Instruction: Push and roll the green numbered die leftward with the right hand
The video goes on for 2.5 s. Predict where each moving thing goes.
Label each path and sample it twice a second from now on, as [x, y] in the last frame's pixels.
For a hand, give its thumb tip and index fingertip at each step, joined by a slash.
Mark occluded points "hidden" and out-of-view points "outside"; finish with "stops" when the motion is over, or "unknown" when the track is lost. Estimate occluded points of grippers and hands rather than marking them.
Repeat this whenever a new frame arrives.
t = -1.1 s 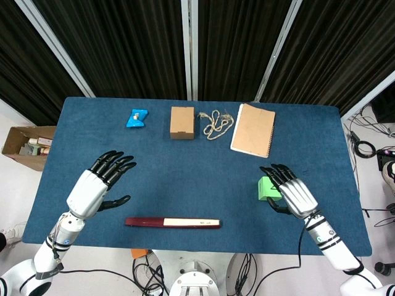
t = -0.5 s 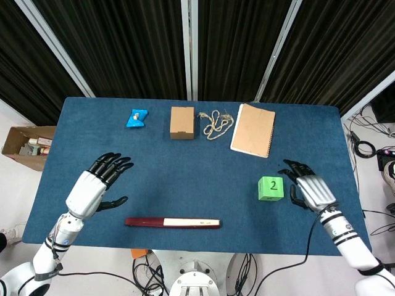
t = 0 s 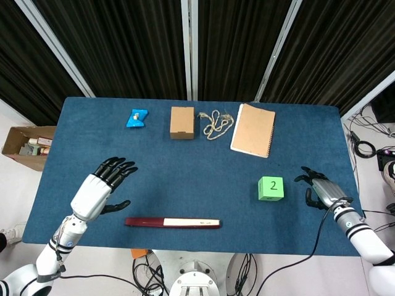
green numbered die: [270, 189] [266, 188] [257, 185] [247, 189] [246, 192] [245, 194]
right robot hand: [309, 189]/[294, 180] [292, 185]/[277, 177] [271, 181]/[257, 173] [254, 184]/[240, 179] [246, 188]/[237, 187] [239, 195]/[230, 193]

